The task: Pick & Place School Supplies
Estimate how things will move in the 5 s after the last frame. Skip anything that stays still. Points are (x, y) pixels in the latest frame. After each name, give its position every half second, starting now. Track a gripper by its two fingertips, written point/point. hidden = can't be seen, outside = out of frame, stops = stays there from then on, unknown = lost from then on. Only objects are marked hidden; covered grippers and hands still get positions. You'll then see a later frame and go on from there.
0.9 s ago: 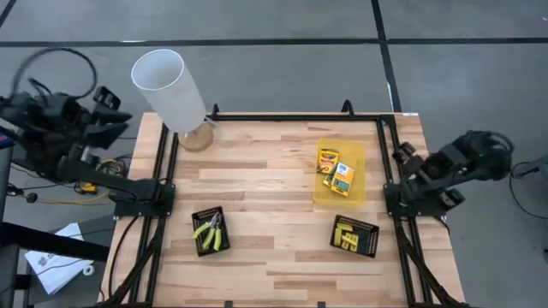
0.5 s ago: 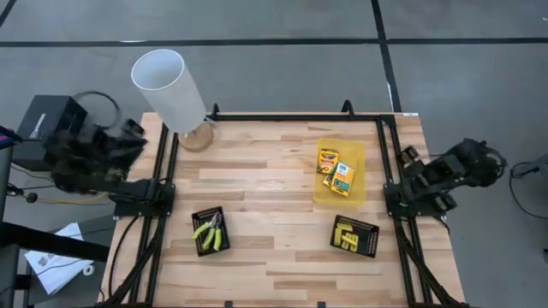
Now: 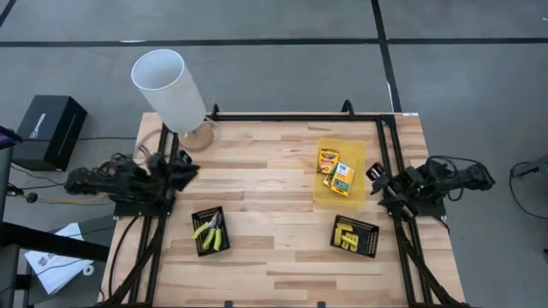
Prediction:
robot's left gripper: (200, 167)/(198, 172) (212, 173)/(211, 178) (217, 197)/(216, 201) (216, 202)/(214, 207) (218, 197)/(216, 202) stops
robot's right gripper: (379, 202)/(372, 194) (357, 207)/(352, 200) (360, 224)/(353, 216) (350, 220)/(344, 213) (339, 184)/(338, 176) stops

